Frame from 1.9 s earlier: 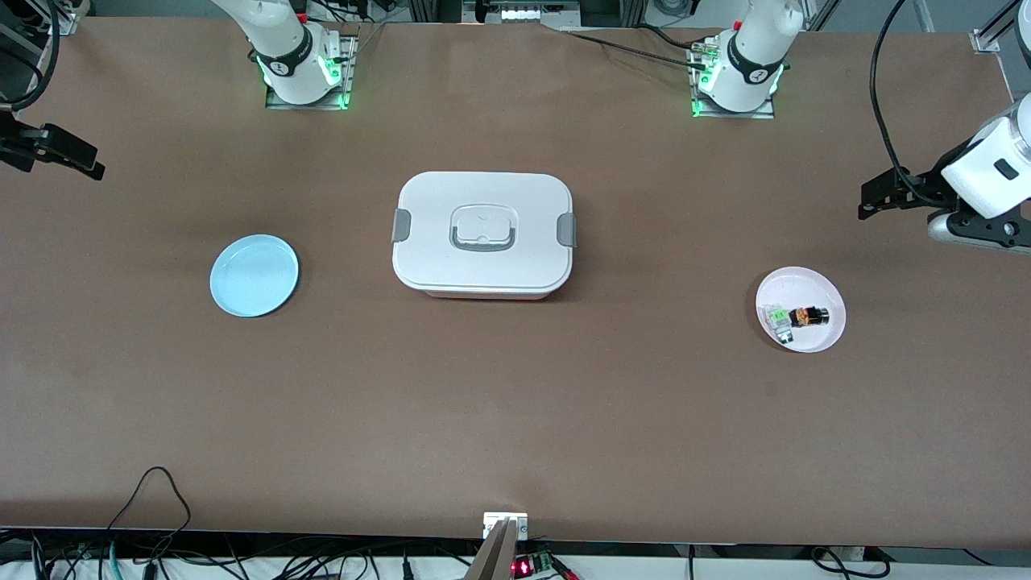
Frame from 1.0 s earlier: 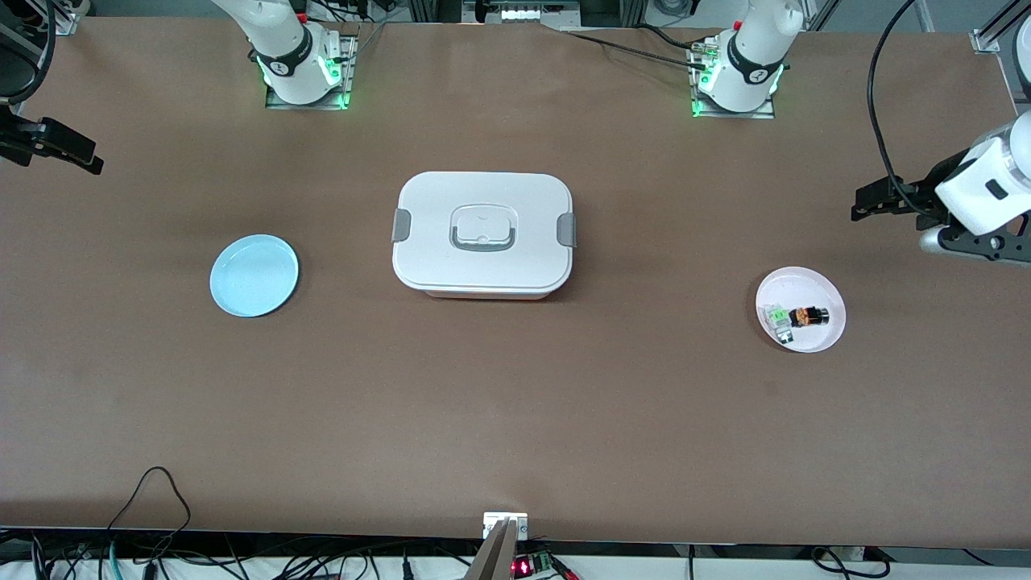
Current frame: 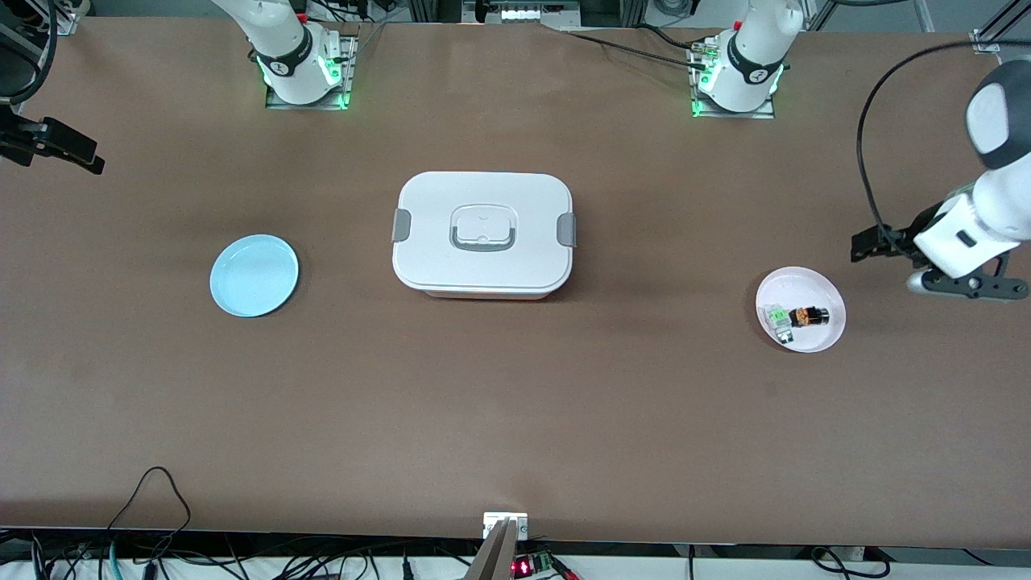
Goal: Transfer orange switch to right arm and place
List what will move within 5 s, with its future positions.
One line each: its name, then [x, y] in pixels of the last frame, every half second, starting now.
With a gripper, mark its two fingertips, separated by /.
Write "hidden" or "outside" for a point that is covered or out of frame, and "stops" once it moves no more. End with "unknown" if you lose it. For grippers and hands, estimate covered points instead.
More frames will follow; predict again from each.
robot's left gripper: [853, 258]/[910, 263] [820, 298]/[870, 303] [811, 318]/[855, 320] [804, 323]/[847, 321] [787, 317]/[828, 315] [787, 317]/[827, 314] [788, 318]/[829, 316] [794, 320]/[834, 318] [794, 322]/[829, 320] [795, 321]/[826, 320] [802, 313]/[834, 313]
robot's right gripper: [32, 160]/[98, 168] [35, 156]/[100, 164] [32, 156]/[98, 164] [30, 158]/[96, 166] [42, 170]/[107, 178] [44, 171]/[108, 179] [44, 171]/[108, 179] [45, 171]/[109, 179] [46, 172]/[110, 180] [46, 172]/[110, 180] [67, 174]/[126, 179]

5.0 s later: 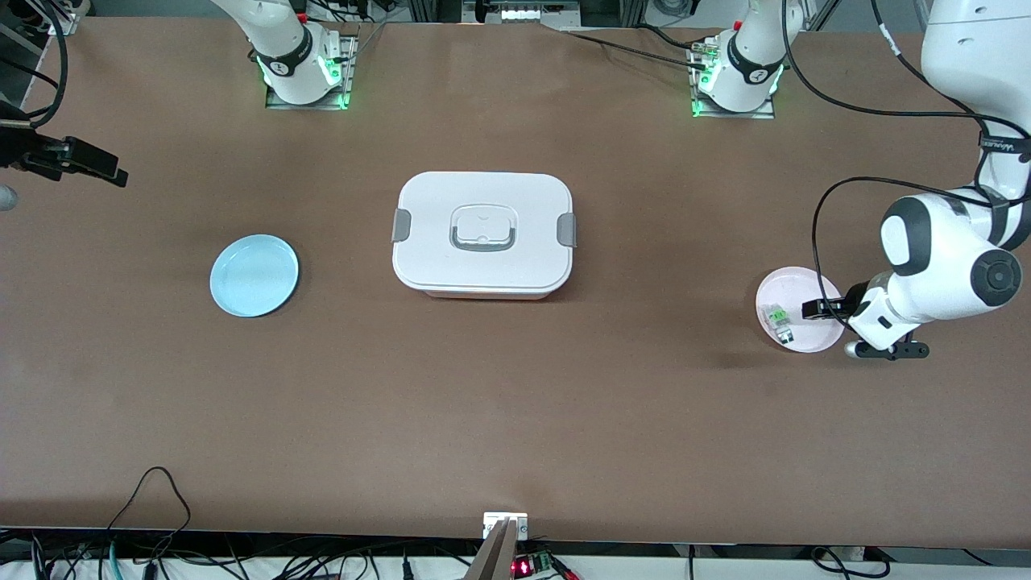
orange and black switch: [814, 311] [761, 292] [704, 281] [645, 276] [585, 272] [540, 269] [529, 267] [523, 261] [514, 253] [510, 251] [498, 244]
robot's left gripper: [803, 314]/[835, 314] [752, 292]/[778, 301] [692, 274]/[706, 297] [635, 243]/[638, 274] [581, 241]/[576, 282] [525, 246]/[525, 288] [525, 247]/[525, 290] [515, 238]/[515, 280] [509, 231]/[508, 273] [506, 228]/[505, 271] [482, 216]/[481, 258]
robot's right gripper: [63, 175]/[123, 180] [116, 172]/[159, 172] [194, 198]/[221, 196] [278, 212]/[282, 213] [341, 207]/[340, 210] [397, 203]/[401, 214] [440, 204]/[450, 223] [472, 197]/[483, 220] [475, 212]/[482, 239] [479, 221]/[485, 249] [488, 230]/[492, 261]

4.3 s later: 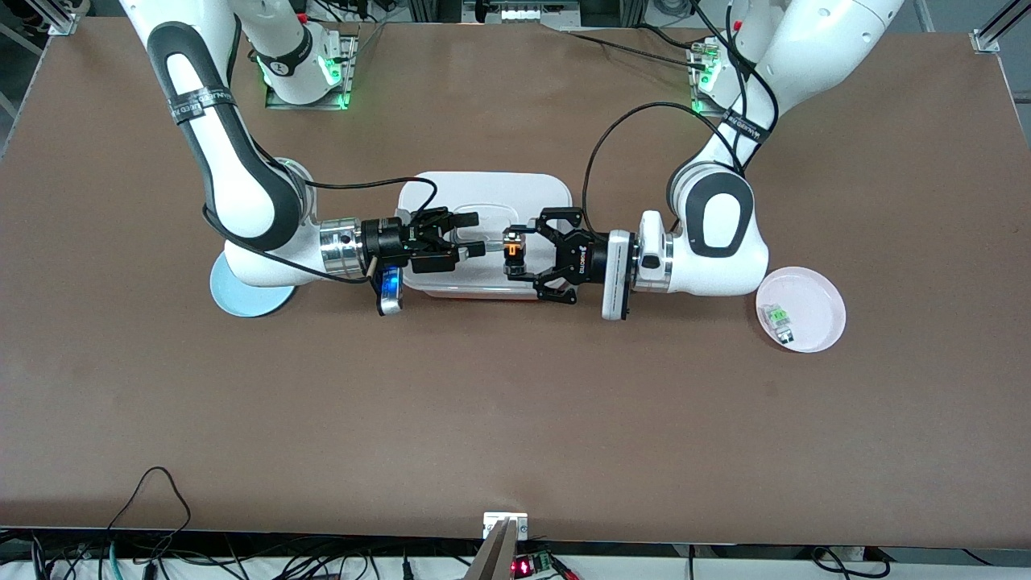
orange and black switch: [514, 253] [502, 247] [491, 240] [488, 238] [488, 238] [488, 238] [488, 238] [487, 237] [473, 237] [434, 237] [393, 238]
robot's left gripper: [509, 231]/[508, 273] [484, 217]/[483, 259] [483, 217]/[483, 259] [483, 218]/[483, 259] [483, 218]/[483, 259] [483, 218]/[482, 259] [483, 217]/[482, 259] [483, 215]/[482, 260] [487, 210]/[487, 265] [536, 217]/[530, 272] [579, 196]/[573, 249]
robot's right gripper: [478, 219]/[485, 246] [485, 229]/[488, 259] [490, 230]/[493, 262] [492, 223]/[495, 254] [490, 213]/[493, 244] [497, 220]/[499, 235] [497, 221]/[499, 234] [497, 221]/[499, 233] [496, 220]/[497, 232] [461, 221]/[467, 228] [393, 231]/[407, 233]

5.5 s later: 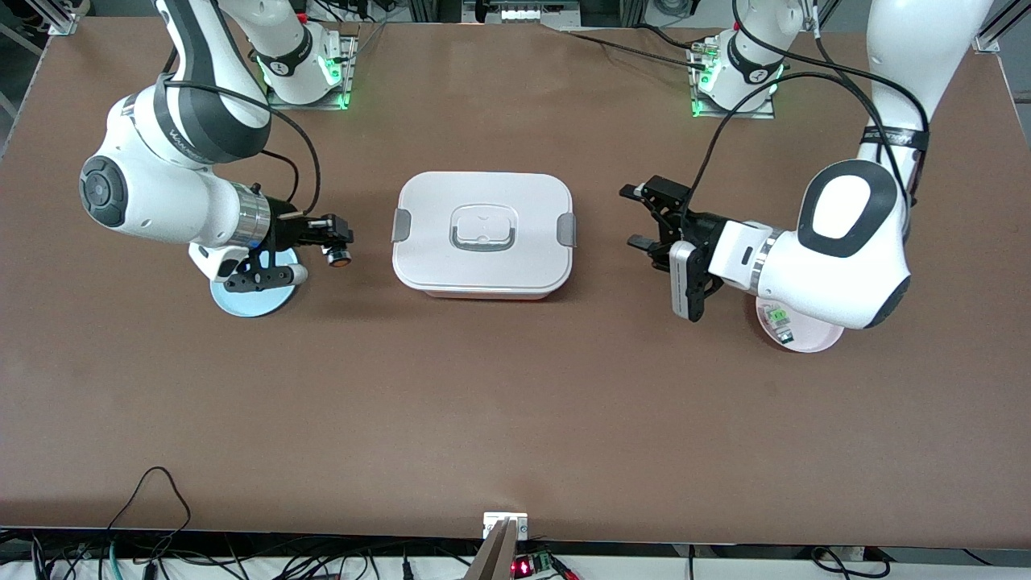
orange and black switch: [335, 250] [277, 261] [240, 272] [242, 277] [242, 278] [240, 278] [248, 277] stops
robot's left gripper: [621, 190]/[627, 236] [672, 204]/[695, 242] [753, 227]/[797, 261] [802, 193]/[859, 218] [824, 184]/[887, 199] [839, 205]/[903, 214] [843, 202]/[908, 206] stops
robot's right gripper: [330, 241]/[349, 238] [259, 262]/[277, 248] [220, 278]/[233, 259] [228, 286]/[239, 267] [229, 289]/[237, 270] [229, 293]/[236, 274] [236, 290]/[243, 272] [243, 290]/[251, 271] [235, 300]/[258, 265] [235, 306]/[266, 272] [220, 289]/[265, 265]

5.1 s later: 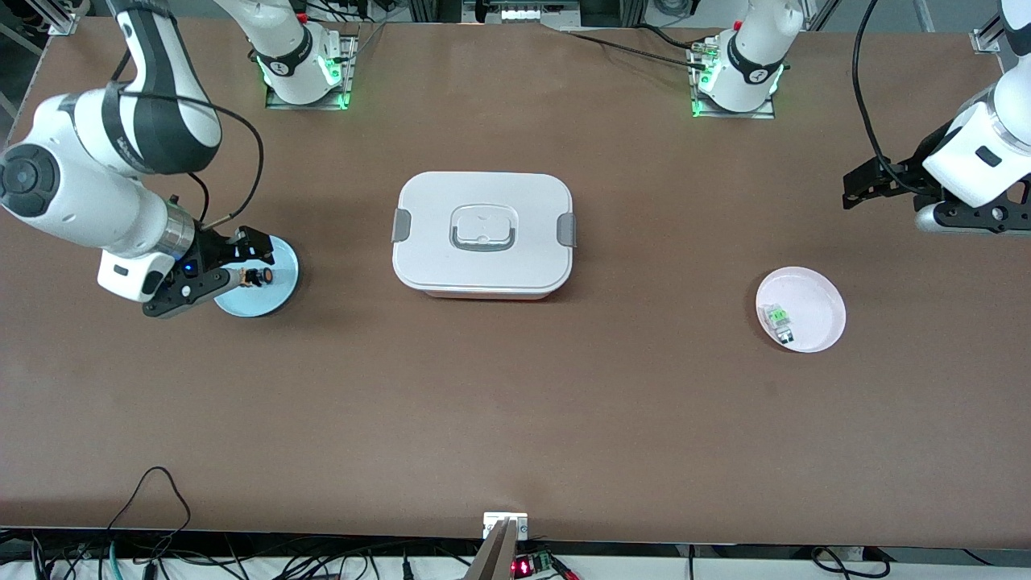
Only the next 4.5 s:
robot's right gripper: [220, 282]/[267, 261] [211, 217]/[268, 220] [115, 192]/[178, 205] [54, 203]/[120, 216] [63, 213]/[128, 223] [56, 219]/[119, 226] [65, 197]/[126, 203] [43, 192]/[107, 199] [23, 179]/[90, 186] [9, 149]/[79, 157]

